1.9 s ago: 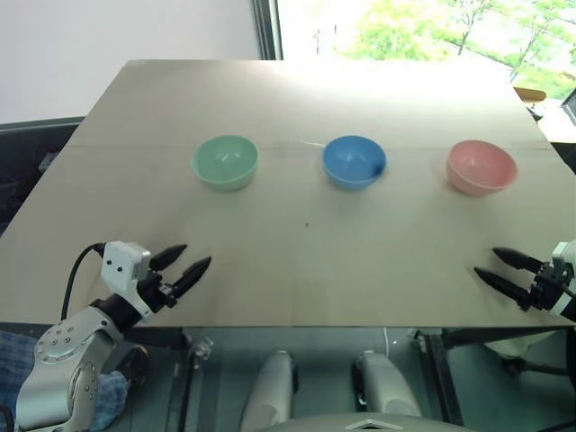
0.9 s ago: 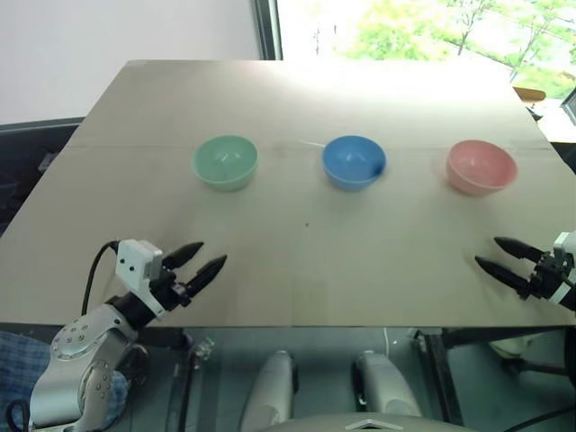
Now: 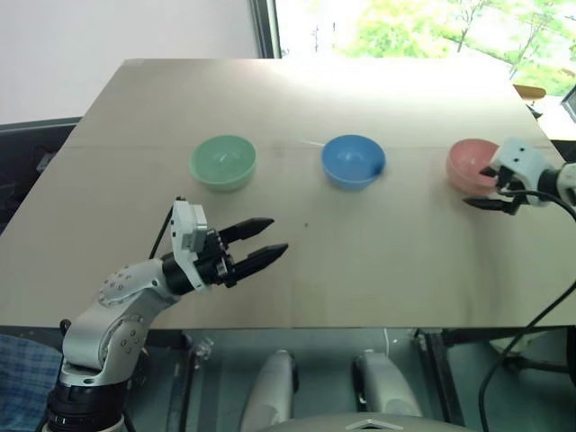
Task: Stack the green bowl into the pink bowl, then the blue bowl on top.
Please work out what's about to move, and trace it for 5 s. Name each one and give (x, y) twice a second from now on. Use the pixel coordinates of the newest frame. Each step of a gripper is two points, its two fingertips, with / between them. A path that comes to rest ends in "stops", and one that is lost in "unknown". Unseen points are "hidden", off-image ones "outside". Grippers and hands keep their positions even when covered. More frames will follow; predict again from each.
pink bowl: (481, 167) (488, 165) (455, 166) (347, 209) (333, 220) stops
green bowl: (225, 162) (225, 162) (225, 162) (225, 162) (225, 162) (225, 162) (225, 162) (225, 161) (224, 158) (230, 157) (315, 157)
left gripper: (275, 220)/(289, 245) (273, 226)/(288, 250) (265, 226)/(279, 250) (263, 222)/(277, 247) (263, 225)/(276, 249) (254, 196)/(269, 221) (245, 168)/(261, 192) (234, 156)/(250, 177) (241, 168)/(250, 179) (250, 177)/(256, 181) (316, 187)/(324, 199)
right gripper: (479, 172)/(463, 200) (472, 184)/(466, 191) (446, 190)/(441, 197) (353, 239)/(347, 250) (346, 225)/(337, 260) (381, 193)/(369, 227) (416, 161)/(400, 194) (437, 142)/(418, 177) (436, 143)/(418, 179) (437, 148)/(420, 184) (436, 152)/(420, 188)

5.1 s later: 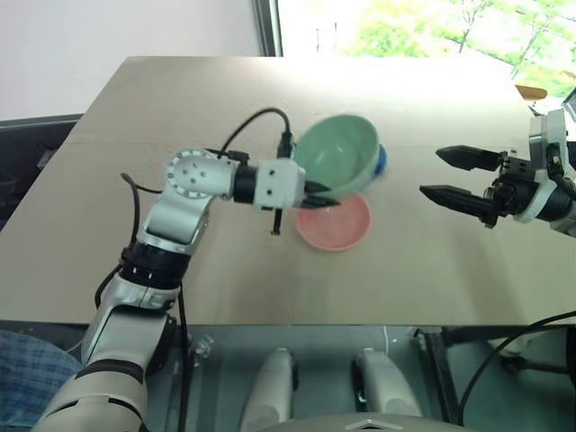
green bowl: (336, 157) (334, 207) (332, 212) stops
blue bowl: (354, 162) (354, 162) (354, 162) (354, 162) (353, 161) (351, 157) (361, 147) (343, 175) (334, 211) stops
left gripper: (331, 189)/(340, 203) (342, 194)/(337, 229) (266, 171)/(279, 200) (216, 187)/(238, 209) (198, 191)/(221, 213) (192, 186)/(217, 210) (195, 180)/(220, 206) (213, 172)/(235, 199) (226, 167)/(244, 195) (226, 166)/(248, 193) (197, 210)/(229, 229)
right gripper: (436, 152)/(419, 188) (435, 158)/(419, 194) (419, 149)/(401, 185) (394, 140)/(382, 179) (373, 148)/(371, 182) (357, 167)/(357, 183) (362, 173)/(361, 182) (354, 211)/(356, 219) (345, 213)/(356, 237) (386, 138)/(384, 175) (469, 219)/(459, 235)

